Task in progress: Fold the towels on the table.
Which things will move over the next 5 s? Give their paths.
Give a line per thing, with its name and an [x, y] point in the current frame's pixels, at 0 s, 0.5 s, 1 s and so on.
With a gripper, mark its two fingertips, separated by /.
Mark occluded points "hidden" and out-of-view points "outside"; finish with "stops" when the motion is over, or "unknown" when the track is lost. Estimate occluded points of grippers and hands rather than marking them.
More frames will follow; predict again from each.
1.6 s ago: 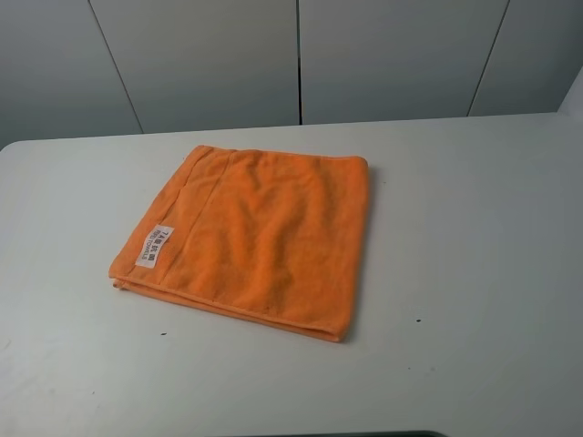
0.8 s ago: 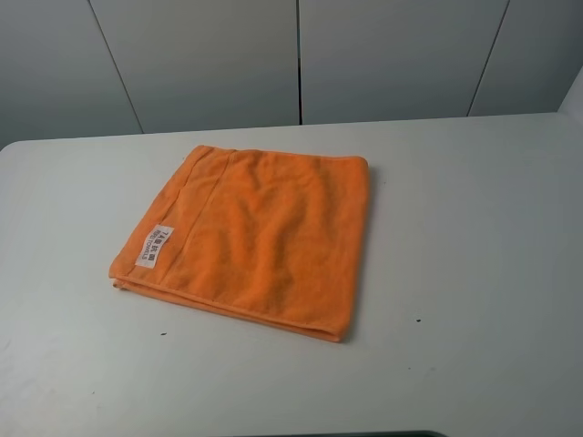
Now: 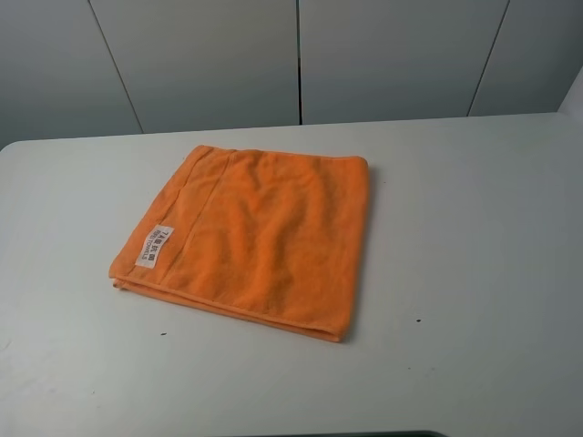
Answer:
left gripper: outside outside outside outside [105, 235]/[114, 225] [122, 266]/[128, 239] [102, 279]/[108, 227] [91, 298]/[98, 242] [92, 298]/[100, 242] [98, 301]/[111, 247] [105, 303]/[122, 251]
right gripper: outside outside outside outside [400, 243]/[412, 254] [350, 307]/[363, 320] [335, 311]/[347, 333] [325, 308]/[337, 338] [322, 310]/[332, 346] [322, 313]/[332, 351] [322, 315]/[332, 354]

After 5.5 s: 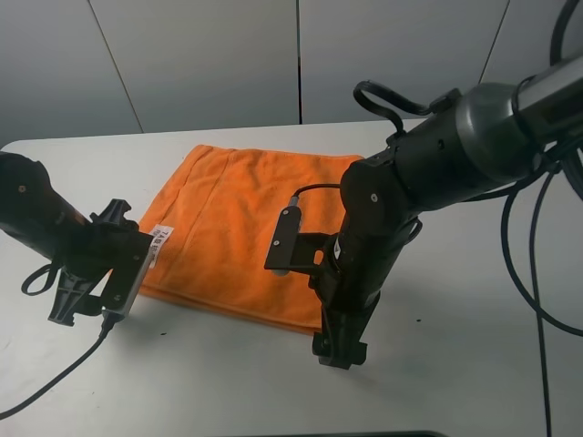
orange towel: [254, 238] [254, 238] [253, 237] [252, 236] [248, 225] [243, 211] [237, 199] [228, 195] [227, 192] [229, 188] [233, 190]
left gripper: [118, 305]/[138, 256] [119, 301]/[136, 260] [121, 290]/[132, 264] [124, 279]/[128, 269] [110, 242]/[112, 235] [96, 221]/[97, 214] [88, 211]/[89, 204] [96, 184]/[96, 178] [112, 166]/[112, 160] [125, 151]/[125, 144] [147, 142]/[147, 137]
right gripper: [321, 314]/[331, 351] [321, 315]/[331, 350] [321, 309]/[329, 332] [322, 303]/[327, 314] [319, 279]/[323, 287] [315, 219]/[319, 226] [310, 148]/[314, 155] [305, 138]/[310, 145] [308, 143]/[313, 150] [309, 141]/[313, 148] [311, 152]/[315, 159]

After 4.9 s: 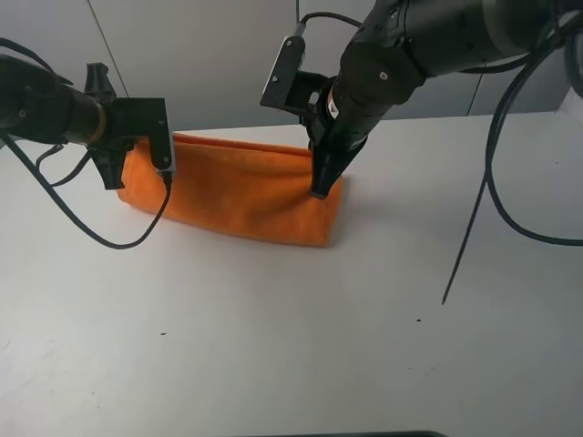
orange towel: [232, 189] [234, 193] [236, 194] [237, 194] [236, 191] [237, 190] [237, 190] [237, 190] [240, 191] [244, 191] [254, 191]
left gripper: [143, 142]/[143, 137] [165, 145]/[165, 139] [178, 147]/[178, 141] [178, 156]/[174, 137] [170, 162]/[164, 125] [161, 161]/[160, 140] [153, 168]/[153, 145] [149, 175]/[148, 151] [156, 187]/[157, 164] [164, 197]/[166, 176] [173, 202]/[178, 181]
right gripper: [311, 150]/[315, 157] [312, 163]/[317, 170] [312, 166]/[316, 172] [306, 182]/[332, 193] [298, 171]/[323, 184] [283, 154]/[305, 167] [284, 161]/[327, 169] [286, 172]/[346, 175] [290, 191]/[349, 195] [295, 202]/[353, 208] [310, 185]/[367, 193]

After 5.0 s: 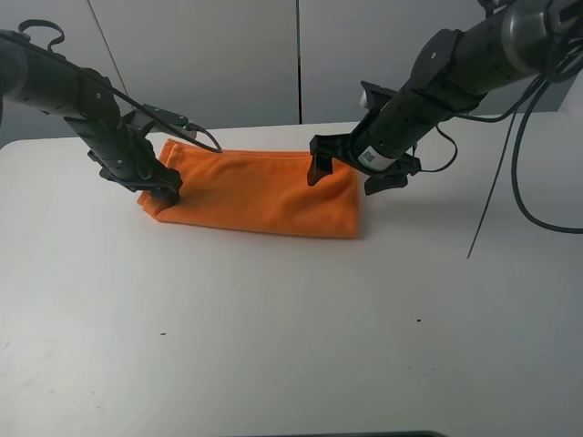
orange towel: [254, 191] [252, 190] [251, 189] [249, 189] [248, 192] [242, 189] [228, 189] [221, 189] stops
left gripper: [173, 202]/[178, 181] [173, 202]/[178, 181] [173, 202]/[178, 181] [173, 202]/[178, 181] [173, 202]/[178, 181] [186, 210]/[194, 190] [194, 216]/[205, 196] [189, 215]/[201, 195] [189, 213]/[201, 193] [188, 202]/[198, 181] [173, 179]/[183, 156]
right gripper: [310, 185]/[367, 193] [298, 185]/[357, 194] [286, 186]/[346, 195] [274, 187]/[336, 197] [297, 203]/[321, 198] [279, 177]/[295, 170] [241, 163]/[257, 157] [230, 182]/[245, 175] [231, 186]/[246, 179] stops

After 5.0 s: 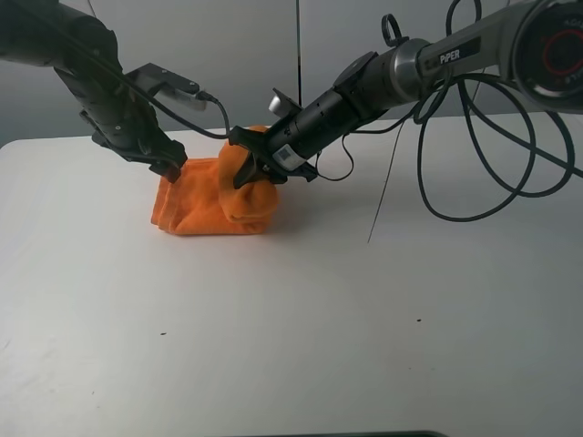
left gripper: [174, 180]/[184, 157] [160, 161]/[170, 135] [129, 126]/[136, 96] [90, 81]/[93, 51] [62, 33]/[64, 15] [39, 13]/[42, 2] [27, 17]/[33, 5] outside outside outside outside
right gripper: [235, 188]/[250, 179] [237, 187]/[251, 179] [234, 186]/[251, 179] [214, 178]/[243, 176] [161, 158]/[215, 169] [157, 161]/[213, 160] [273, 137]/[326, 135] [387, 102]/[449, 106] [445, 80]/[524, 77] outside outside

